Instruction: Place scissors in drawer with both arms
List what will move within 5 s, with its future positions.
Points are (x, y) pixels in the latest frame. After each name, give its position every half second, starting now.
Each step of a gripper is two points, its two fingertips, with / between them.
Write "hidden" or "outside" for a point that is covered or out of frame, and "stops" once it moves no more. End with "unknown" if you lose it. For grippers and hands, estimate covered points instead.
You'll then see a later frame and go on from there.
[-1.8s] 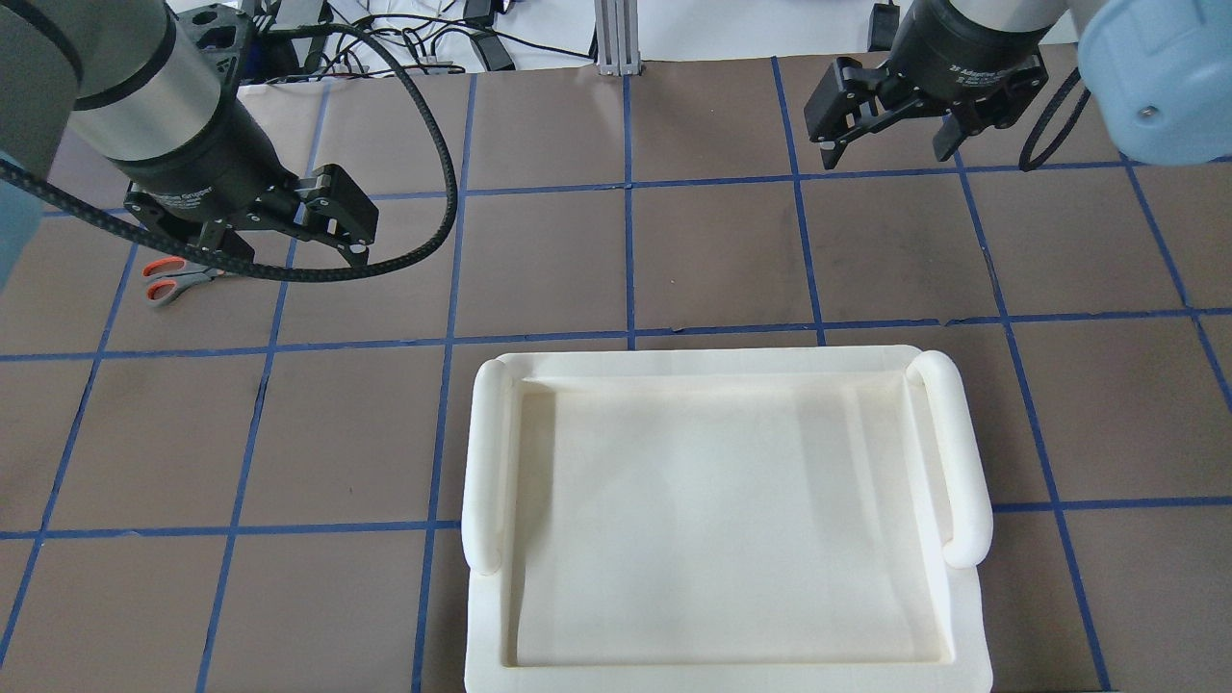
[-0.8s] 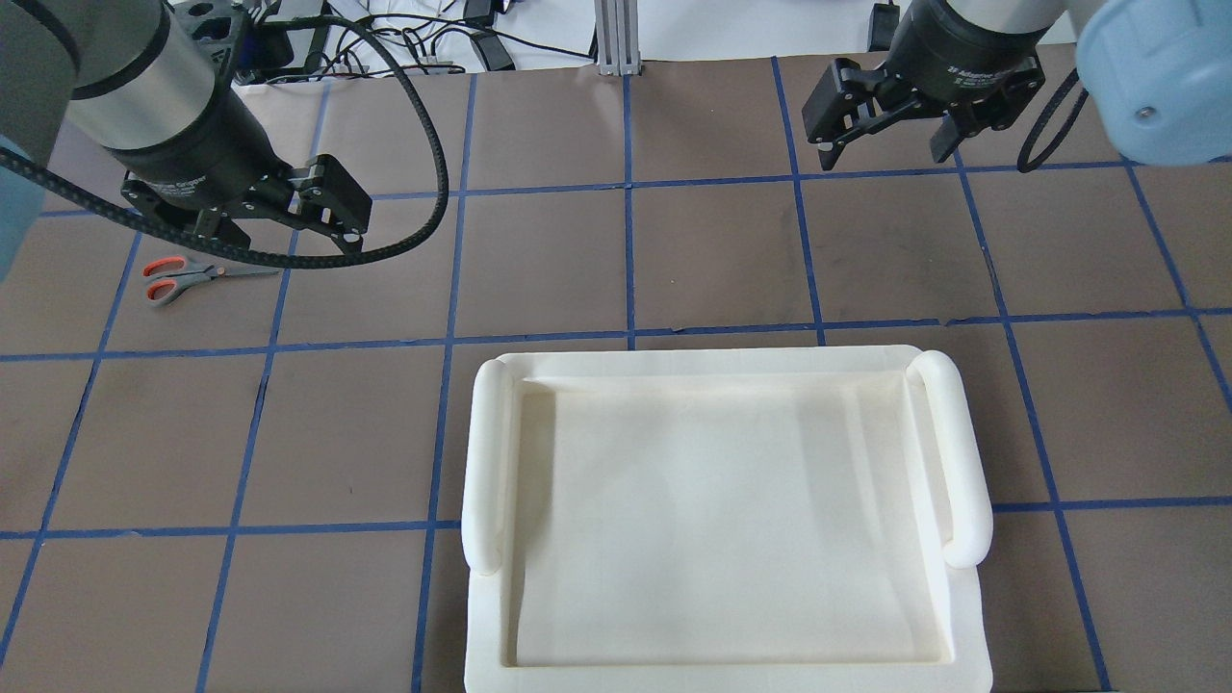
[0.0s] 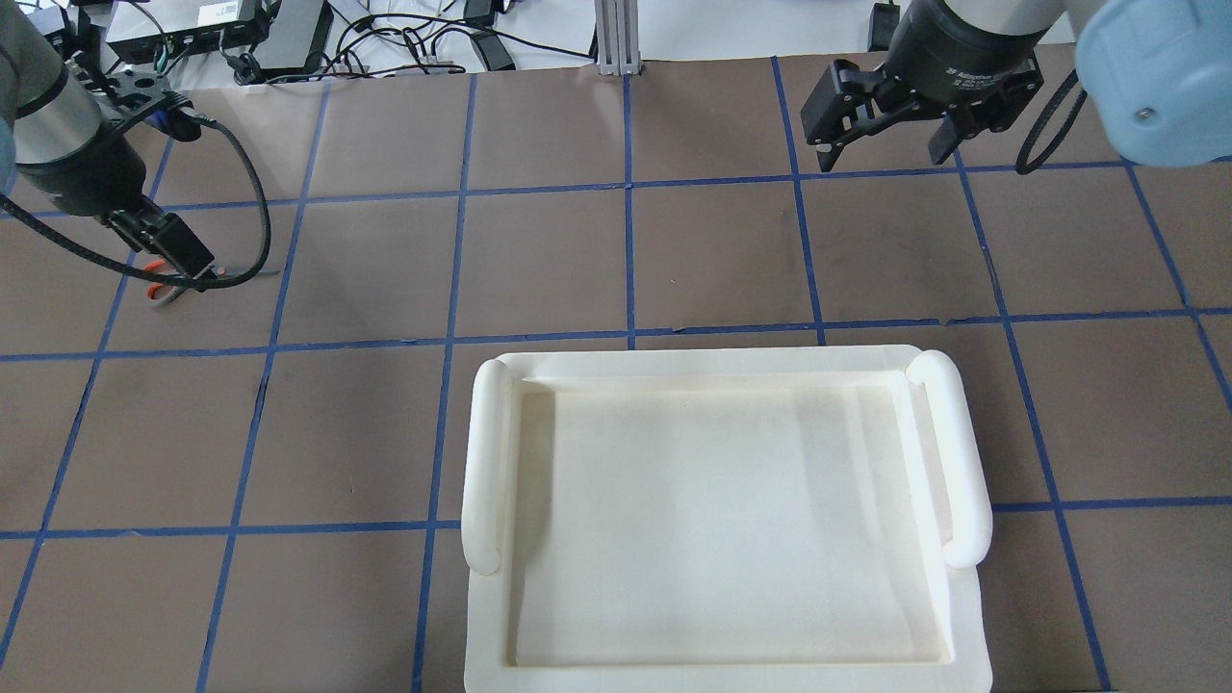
robot's left gripper: (149, 248)/(208, 285) (128, 240)/(138, 299) (142, 253)/(123, 312) (164, 258)/(145, 314) (173, 263)/(166, 315) (194, 250)/(191, 300) (205, 251)/(199, 302) (210, 256)/(204, 306) (210, 258)/(205, 301) (213, 269)/(210, 291) (207, 263)/(203, 285)
robot's right gripper: (827, 161)/(930, 154) (827, 165)/(930, 158) (776, 203)/(873, 190) (685, 283)/(759, 248) (659, 332)/(707, 282) (675, 354)/(683, 292) (686, 362)/(681, 300) (692, 372)/(685, 310) (694, 386)/(687, 328) (690, 382)/(684, 331) (686, 361)/(681, 315)

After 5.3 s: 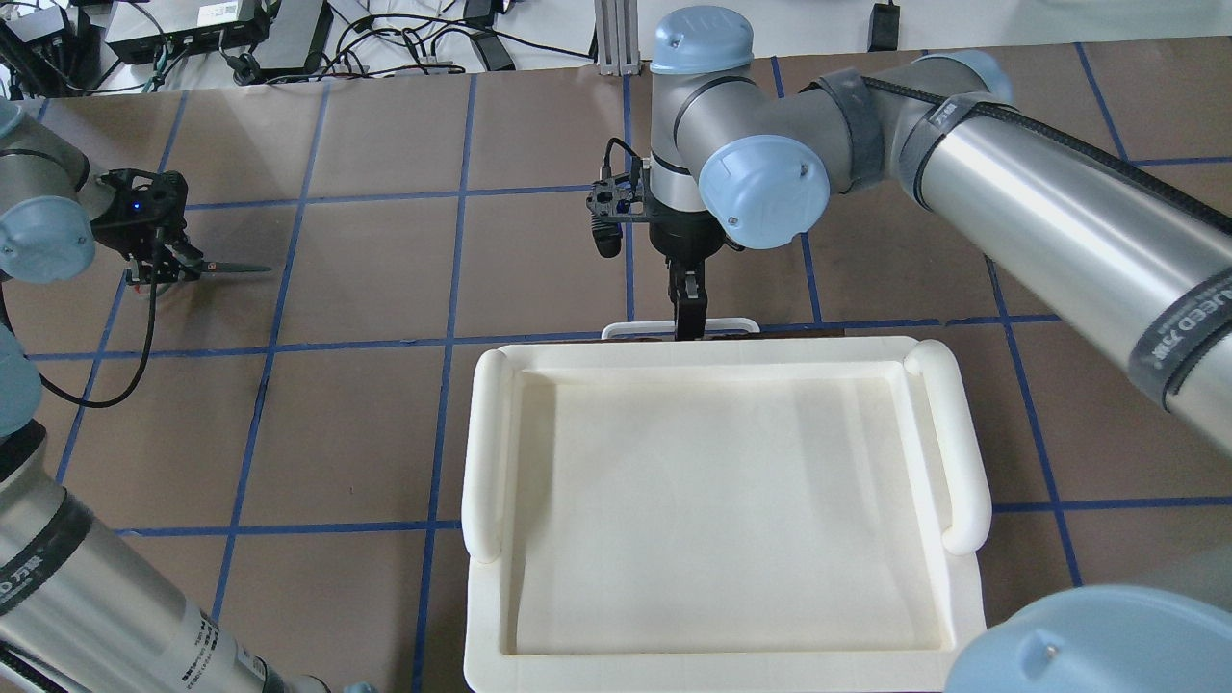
orange-handled scissors: (194, 271) (209, 248) (223, 224) (251, 209) (282, 203) (318, 200) (383, 209) (449, 227) (514, 246) (563, 272) (609, 299)
wooden drawer with white handle: (689, 410) (688, 381) (686, 352) (684, 331) (681, 322) stops
robot's left gripper: (201, 259)/(198, 277) (203, 238)/(200, 257) (224, 210)/(219, 230) (259, 198)/(252, 219) (287, 191)/(282, 212) (329, 185)/(325, 207) (389, 194)/(387, 217) (440, 208)/(440, 231) (519, 233)/(522, 257) (609, 260)/(611, 285) (646, 290)/(649, 314)
robot's right gripper: (686, 340)/(680, 295) (676, 305)/(672, 262) (680, 278)/(677, 236) (677, 257)/(673, 215) (671, 248)/(668, 206) (668, 243)/(665, 201) (676, 235)/(674, 190) (690, 191)/(702, 130) (767, 139)/(811, 80) (832, 168)/(910, 126) (845, 182)/(949, 172)

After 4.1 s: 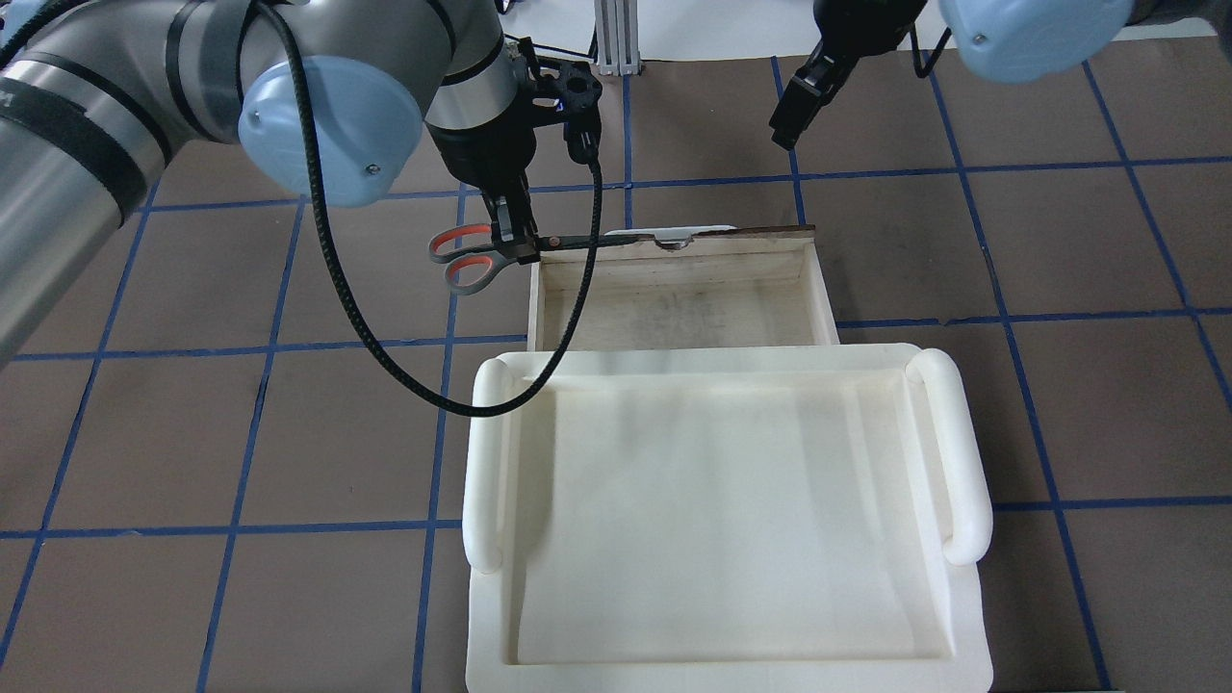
orange-handled scissors: (524, 248) (570, 276) (616, 303) (662, 331) (666, 341) stops
robot's left gripper: (528, 236)/(531, 260) (620, 265)/(622, 289) (648, 295)/(650, 318) (666, 319)/(668, 342) (672, 331)/(673, 354) (674, 316)/(677, 361) (645, 245)/(653, 307) (453, 172)/(482, 225) (266, 177)/(334, 205) (207, 207)/(296, 209) (187, 213)/(287, 213)
robot's right gripper: (781, 141)/(830, 83) (834, 170)/(917, 132) (850, 183)/(955, 176) (859, 189)/(968, 185) (859, 191)/(968, 187) stops

